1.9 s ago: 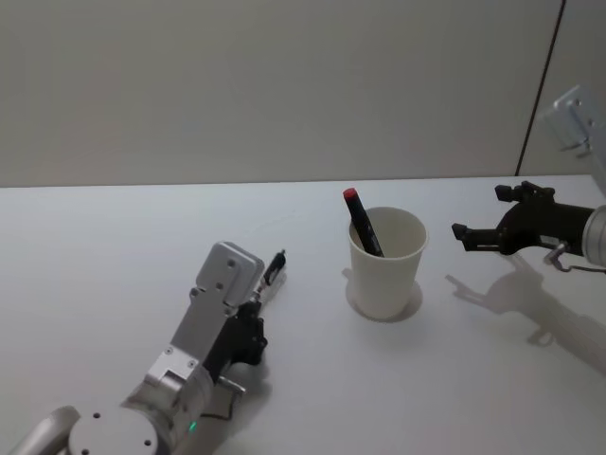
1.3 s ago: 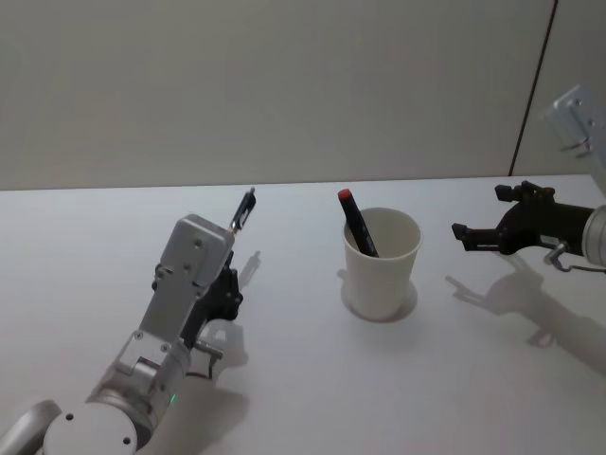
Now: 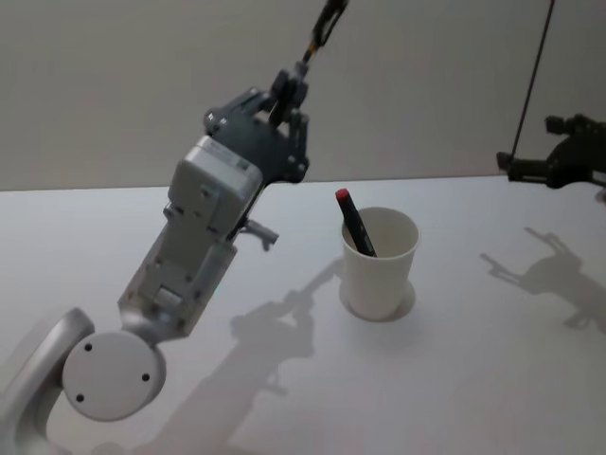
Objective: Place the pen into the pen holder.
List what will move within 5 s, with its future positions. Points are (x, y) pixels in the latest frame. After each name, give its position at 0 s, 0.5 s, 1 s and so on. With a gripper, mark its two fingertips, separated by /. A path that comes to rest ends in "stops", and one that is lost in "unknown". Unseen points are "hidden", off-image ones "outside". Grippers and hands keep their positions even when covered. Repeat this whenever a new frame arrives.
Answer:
black ballpoint pen: (305, 61) (342, 24) (355, 12) stops
robot's left gripper: (286, 75)/(299, 83) (325, 37)/(338, 45) (333, 30)/(345, 39) stops
robot's right gripper: (499, 158)/(545, 122) (500, 121)/(544, 91) (484, 98)/(518, 75) (462, 89)/(478, 71) (440, 69)/(437, 59) (417, 40)/(418, 40) (389, 18)/(400, 24) outside/(384, 3) outside outside outside

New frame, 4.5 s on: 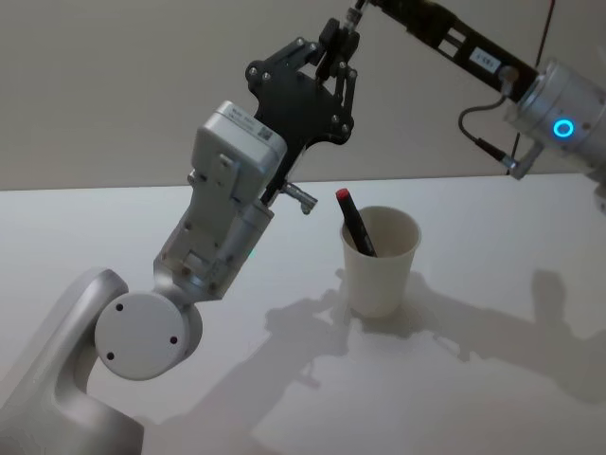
robot's left gripper: (335, 28)/(347, 36) (335, 28)/(347, 36) (335, 28)/(347, 36) (335, 28)/(347, 36) (335, 28)/(347, 36) (335, 28)/(347, 36) (335, 28)/(347, 36) (335, 28)/(347, 36) (335, 28)/(347, 36) (335, 28)/(347, 36) (325, 16)/(362, 40)

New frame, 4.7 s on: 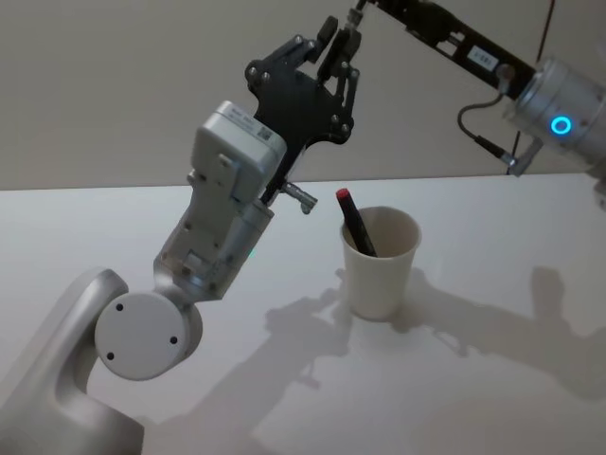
black ballpoint pen: (358, 9) (358, 9) (362, 3) (405, 0) (403, 45) (401, 91) (399, 136) (392, 151) (387, 167) (381, 194) (377, 233)
robot's left gripper: (334, 26)/(349, 36) (318, 11)/(370, 44) (302, 4)/(383, 55) stops
robot's right gripper: outside outside outside outside outside (412, 55)/(415, 55) (390, 121)/(394, 119) (381, 135)/(386, 132) (379, 152)/(384, 149) (369, 171)/(374, 167) (359, 181)/(370, 172)

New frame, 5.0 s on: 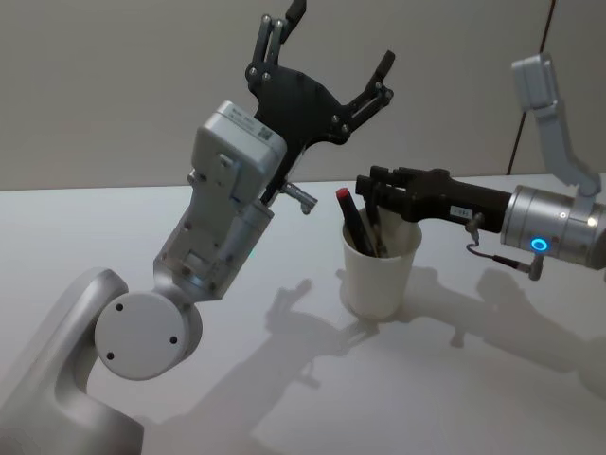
robot's left gripper: (302, 4)/(383, 55) (302, 4)/(383, 55) (302, 4)/(383, 55) (302, 4)/(383, 55) (302, 4)/(383, 55) (290, 41)/(365, 86) (263, 124)/(328, 158) (251, 160)/(312, 191) stops
robot's right gripper: (359, 181)/(370, 172) (350, 190)/(376, 170) (362, 171)/(395, 146) (406, 131)/(446, 108) (458, 104)/(507, 87) (474, 104)/(526, 88) (464, 141)/(518, 122) (460, 173)/(518, 153) (464, 202)/(526, 181) (466, 210)/(530, 190) (466, 210)/(530, 190)

